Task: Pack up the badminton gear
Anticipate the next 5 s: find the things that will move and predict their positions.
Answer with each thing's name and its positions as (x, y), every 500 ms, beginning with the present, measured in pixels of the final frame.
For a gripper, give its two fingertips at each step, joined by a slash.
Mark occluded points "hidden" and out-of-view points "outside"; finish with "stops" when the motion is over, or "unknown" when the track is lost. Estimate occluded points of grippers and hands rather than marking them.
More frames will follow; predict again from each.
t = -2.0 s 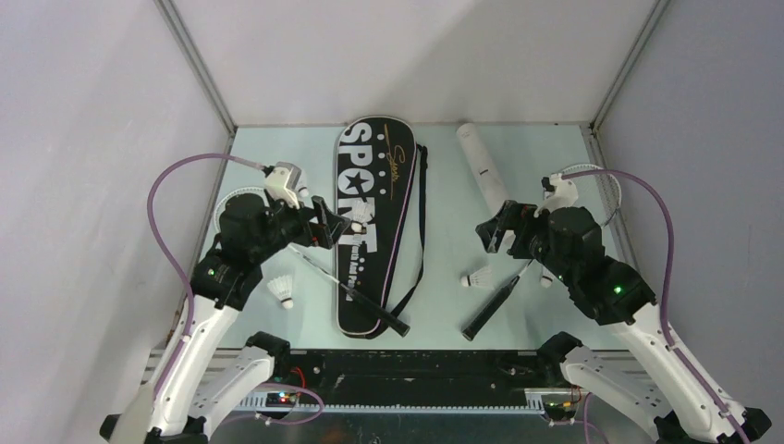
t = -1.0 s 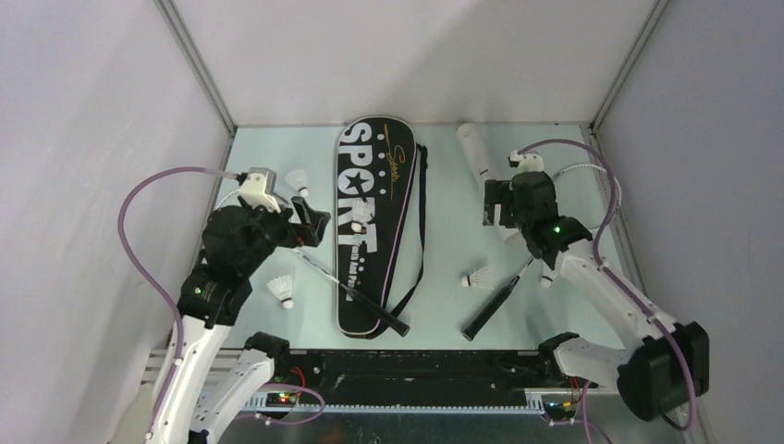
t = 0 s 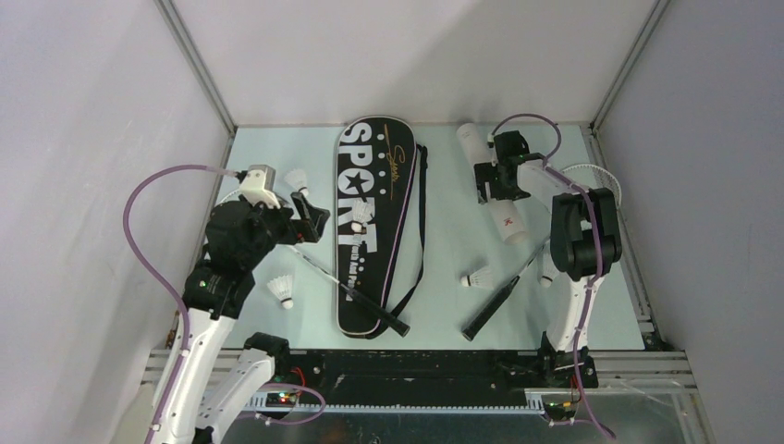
white shuttlecock tube: (491, 183) (492, 183) (485, 186) (457, 203) (427, 239) (420, 250) (413, 255) (401, 252) (395, 248) stops
clear round tube lid: (516, 239) (516, 239) (521, 229) (515, 258) (507, 289) (505, 295) (501, 288) (486, 261) (462, 239) (451, 230) (451, 227)
robot's left gripper: (294, 210)/(327, 211) (297, 211)/(329, 215) (298, 197)/(333, 209) (360, 204)/(378, 242) (392, 216)/(394, 253) (411, 222)/(408, 256) (412, 232)/(409, 259) (385, 233)/(392, 261) (356, 241)/(370, 267) stops
robot's right gripper: (484, 201)/(512, 198) (488, 201)/(509, 199) (482, 194)/(503, 193) (461, 217)/(480, 212) (440, 256)/(456, 245) (433, 268)/(447, 256) (434, 268)/(452, 253) (466, 236)/(486, 222) (466, 235)/(473, 227) (442, 233)/(448, 228) (442, 230)/(442, 230)

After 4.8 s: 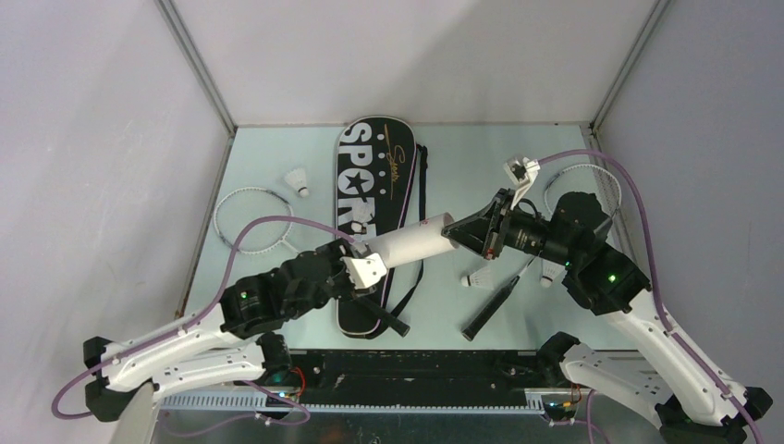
white shuttlecock tube: (392, 248) (386, 248) (381, 247) (357, 228) (351, 221) (351, 222) (353, 223) (356, 226) (364, 232) (380, 251) (385, 260)
clear round tube lid: (451, 231) (451, 224) (453, 215) (474, 230) (483, 233) stops
white shuttlecock: (478, 278) (478, 278) (478, 278) (478, 278) (478, 278) (478, 278) (478, 278) (478, 278) (475, 262) (480, 224) (462, 231)
robot's left gripper: (353, 245)/(367, 271) (350, 247)/(365, 273) (341, 247)/(357, 271) (319, 234)/(340, 254) (313, 231)/(335, 249) (314, 232)/(337, 249) (318, 233)/(340, 251) (320, 233)/(341, 252) (325, 235)/(346, 255) (347, 249)/(362, 273) (353, 254)/(365, 280)
robot's right gripper: (443, 230)/(443, 229) (445, 229)/(445, 229) (454, 218)/(454, 218) (469, 223)/(469, 223) (483, 224)/(485, 224) (482, 228)/(494, 231) (484, 267)/(495, 272) (482, 269)/(482, 269) (477, 256)/(477, 256) (486, 216)/(486, 216) (474, 230)/(474, 230)

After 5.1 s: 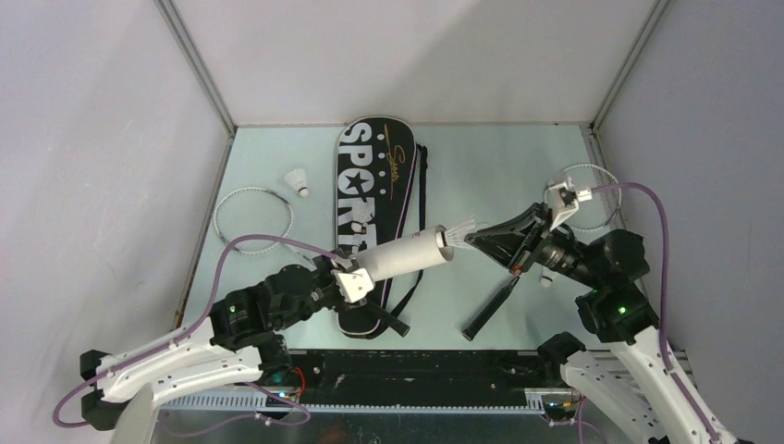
white shuttlecock: (457, 235) (439, 245) hidden hidden hidden hidden hidden hidden hidden hidden hidden
white shuttlecock: (550, 270) (550, 270) hidden hidden (550, 270) (550, 270) (550, 270) (550, 270) (550, 271) (553, 269) (554, 249)
robot's right gripper: (465, 233)/(465, 233) (440, 243)/(440, 243) (427, 250)/(427, 250) (434, 248)/(437, 242) (488, 225)/(496, 227) (525, 229)/(541, 234) (536, 240)/(553, 242) (537, 251)/(555, 252) (541, 255)/(550, 256) (545, 257)/(545, 257) (554, 232)/(554, 232)

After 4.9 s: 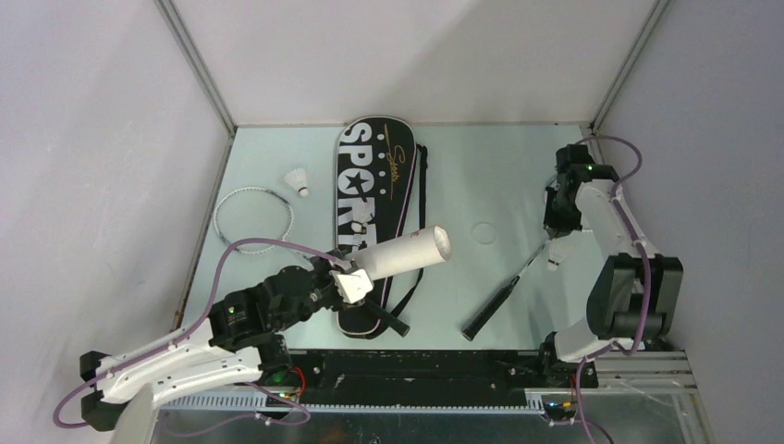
white shuttlecock tube: (383, 259) (383, 258) (383, 257) (383, 255) (383, 254) (383, 253) (383, 253) (382, 252) (392, 248) (401, 243) (411, 240)
white shuttlecock: (557, 253) (525, 225) (491, 210) (455, 223) (429, 234) hidden hidden hidden hidden hidden hidden
robot's left gripper: (349, 254)/(362, 279) (349, 254)/(361, 278) (349, 252)/(362, 277) (348, 251)/(362, 276) (347, 252)/(361, 276) (347, 252)/(360, 276) (347, 252)/(360, 276) (348, 250)/(362, 274) (361, 249)/(376, 273) (394, 245)/(410, 268) (401, 245)/(416, 267)
robot's right gripper: (553, 237)/(553, 237) (540, 195)/(540, 195) (497, 198)/(497, 198) (457, 212)/(457, 212) (435, 219)/(435, 219) (426, 224)/(426, 224) (419, 227)/(419, 227) (440, 228)/(444, 224) (473, 233)/(486, 217) (435, 250)/(447, 223) (394, 246)/(409, 221)

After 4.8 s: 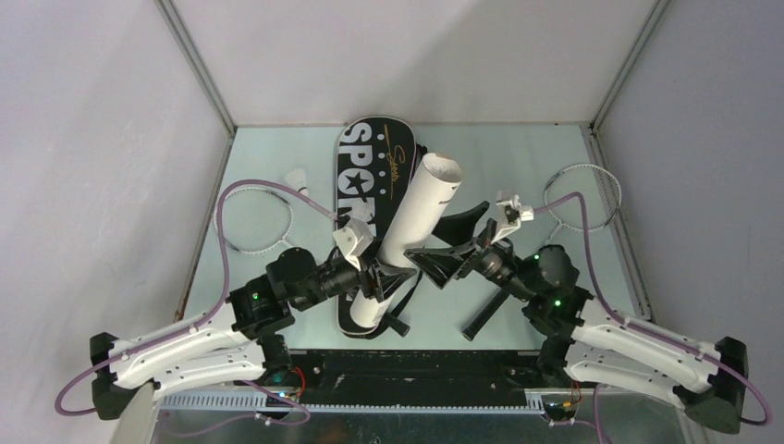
white shuttlecock tube: (405, 240) (424, 239) (443, 237) (496, 230) (506, 235) (503, 237) (500, 239) (496, 240) (483, 237) (464, 230) (441, 237)
white shuttlecock: hidden hidden hidden hidden (282, 291) (282, 291) (287, 293) (296, 276) (309, 244) (327, 216) (343, 221)
robot's left gripper: (400, 246)/(415, 268) (400, 244)/(415, 265) (390, 240)/(413, 271) (344, 230)/(379, 235) (304, 241)/(333, 226) (270, 276)/(285, 255) (272, 293)/(279, 278) (281, 276)/(281, 276) (294, 232)/(294, 232) (313, 202)/(313, 202) (329, 197)/(329, 197)
robot's right gripper: (406, 248)/(419, 221) (390, 239)/(399, 223) (411, 242)/(419, 229) (484, 230)/(496, 218) (485, 237)/(499, 226) (483, 239)/(497, 228) (481, 240)/(496, 229) (479, 240)/(494, 230) (462, 245)/(478, 229) (457, 240)/(472, 221) (441, 249)/(454, 229)

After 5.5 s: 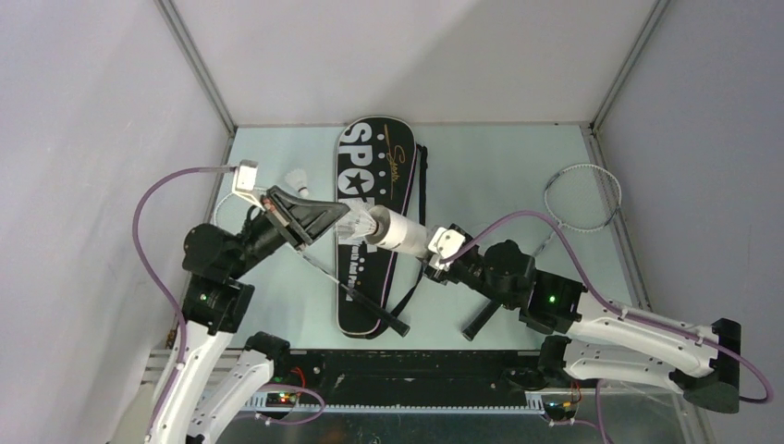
white shuttlecock tube: (419, 242) (410, 245) (407, 252) (405, 255) (415, 246) (428, 239) (470, 233) (483, 237) (478, 242) (475, 245) (472, 248)
white shuttlecock: (359, 222) (366, 229) (370, 235) hidden hidden (392, 223) (443, 208) (464, 210) (454, 216) (450, 215) (446, 215)
white shuttlecock: hidden hidden (360, 216) (360, 216) (360, 216) (360, 216) (360, 216) (360, 216) (360, 215) (352, 209) (344, 203)
robot's left gripper: (349, 204)/(349, 204) (352, 217)/(362, 225) (355, 224)/(367, 234) (360, 232)/(372, 242) (353, 232)/(369, 246) (336, 219)/(356, 236) (334, 205)/(362, 215) (359, 185)/(380, 196) (369, 197)/(384, 205) (367, 206)/(373, 210) (355, 199)/(355, 199)
robot's right gripper: (419, 252)/(431, 232) (412, 257)/(423, 236) (409, 265)/(419, 243) (406, 268)/(415, 246) (403, 268)/(413, 246) (429, 249)/(443, 229) (458, 244)/(475, 225) (469, 248)/(487, 229) stops

